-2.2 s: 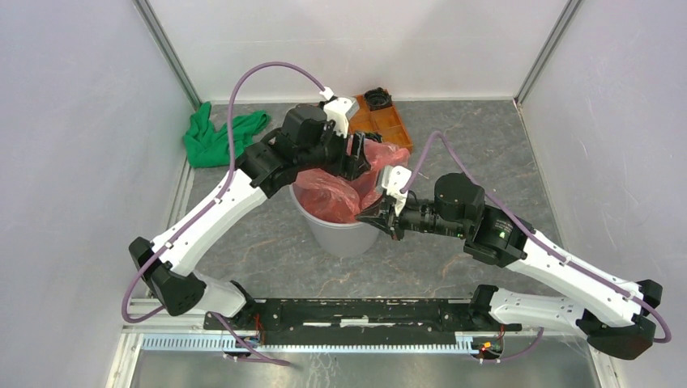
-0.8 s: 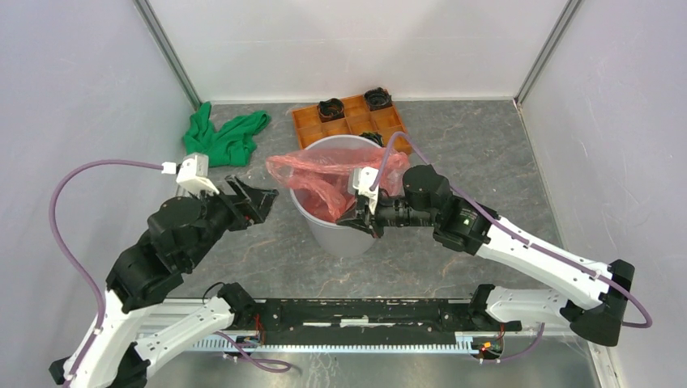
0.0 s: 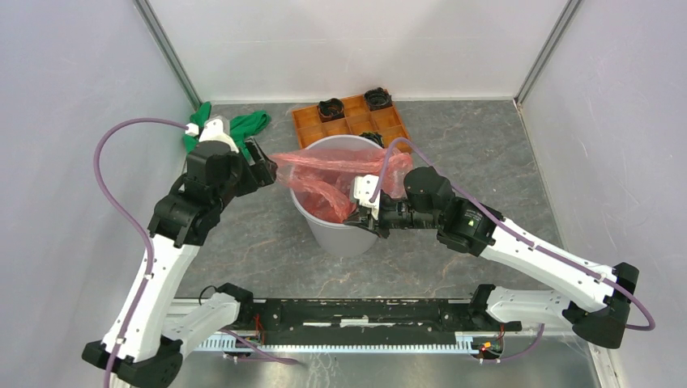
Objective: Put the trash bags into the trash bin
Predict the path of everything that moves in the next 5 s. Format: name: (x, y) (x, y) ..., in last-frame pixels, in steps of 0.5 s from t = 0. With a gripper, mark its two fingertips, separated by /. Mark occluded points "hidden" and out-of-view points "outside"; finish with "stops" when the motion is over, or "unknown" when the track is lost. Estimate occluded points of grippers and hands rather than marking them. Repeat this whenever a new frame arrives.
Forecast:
robot's left gripper: (248, 174)/(274, 165) (275, 163)/(283, 160) (278, 162)/(280, 161) (276, 160)/(276, 160) (279, 177)/(279, 177) (279, 175)/(279, 175) (279, 175)/(279, 175) (279, 175)/(279, 175) (254, 190)/(278, 183) (295, 211)/(302, 206) (296, 214)/(298, 213)
robot's right gripper: (343, 221)/(343, 221) (339, 220)/(342, 203) (323, 199)/(337, 168) (318, 213)/(318, 213) (317, 252)/(317, 247) (372, 225)/(390, 194) (407, 173)/(432, 160) (404, 180)/(411, 167) (401, 180)/(406, 168) (399, 179)/(404, 166) (398, 177)/(398, 174)

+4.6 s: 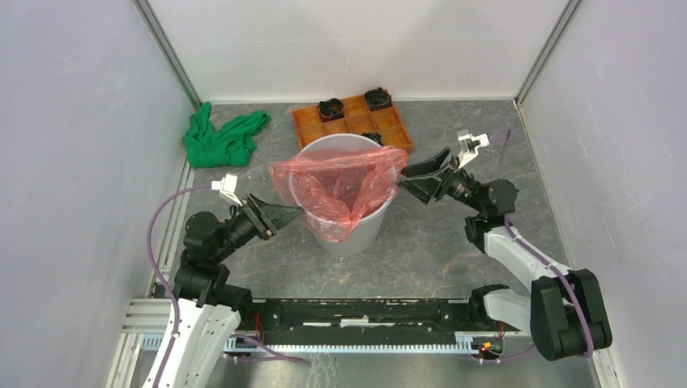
robot's left gripper: (297, 211)/(302, 208) (297, 215)/(297, 214) (288, 216)/(288, 216) (287, 220)/(292, 217) (299, 217)/(302, 214) (306, 215)/(306, 215) (299, 219)/(299, 219) (278, 214)/(290, 206) (266, 201)/(286, 192) (277, 190)/(289, 185) (281, 184)/(287, 182)
robot's right gripper: (397, 180)/(400, 168) (399, 177)/(399, 177) (410, 178)/(410, 178) (409, 185)/(409, 185) (409, 186)/(409, 186) (408, 189)/(408, 189) (415, 190)/(415, 190) (419, 185)/(428, 181) (402, 172)/(422, 152) (356, 169)/(363, 149) (360, 134)/(361, 133)

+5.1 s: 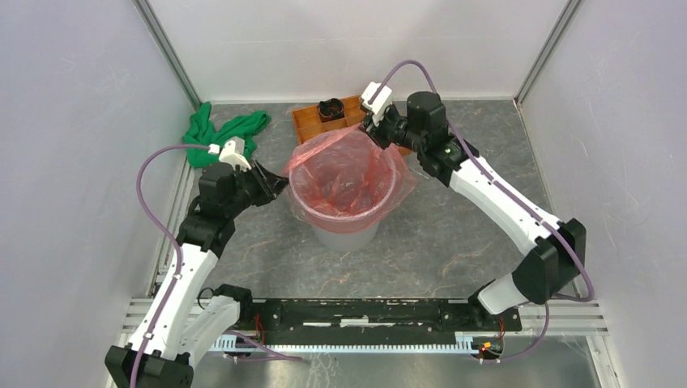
robot's left gripper: (283, 181)/(287, 180) (289, 176)/(289, 176) (292, 178)/(292, 178) (294, 193)/(294, 193) (294, 192)/(294, 192) (297, 197)/(297, 197) (296, 199)/(296, 199) (293, 200)/(293, 200) stops
robot's right gripper: (359, 126)/(362, 122) (356, 116)/(359, 113) (356, 127)/(360, 122) (381, 140)/(404, 127) (407, 157)/(427, 150) (387, 180)/(394, 176) (411, 191)/(424, 188) (374, 137)/(400, 118) (341, 196)/(345, 189) (350, 209)/(351, 207) (351, 221)/(353, 216)

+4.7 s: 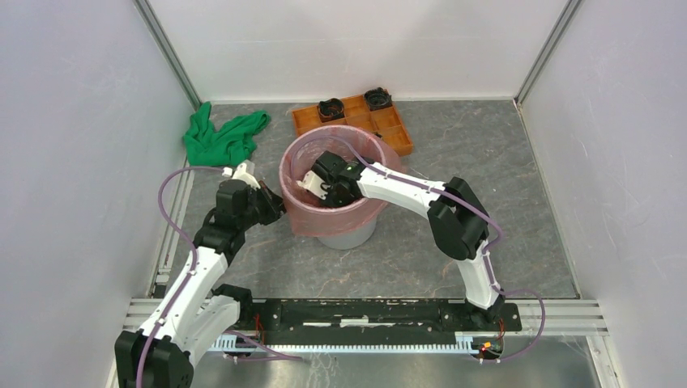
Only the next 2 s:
robot's left gripper: (291, 203)/(291, 203) (292, 203)/(292, 203) (285, 209)/(288, 207) (230, 182)/(254, 171) (171, 161)/(199, 158)
robot's right gripper: (350, 213)/(351, 210) (349, 223)/(353, 215) (338, 202)/(349, 184) (363, 174)/(387, 143) (466, 164)/(507, 138)

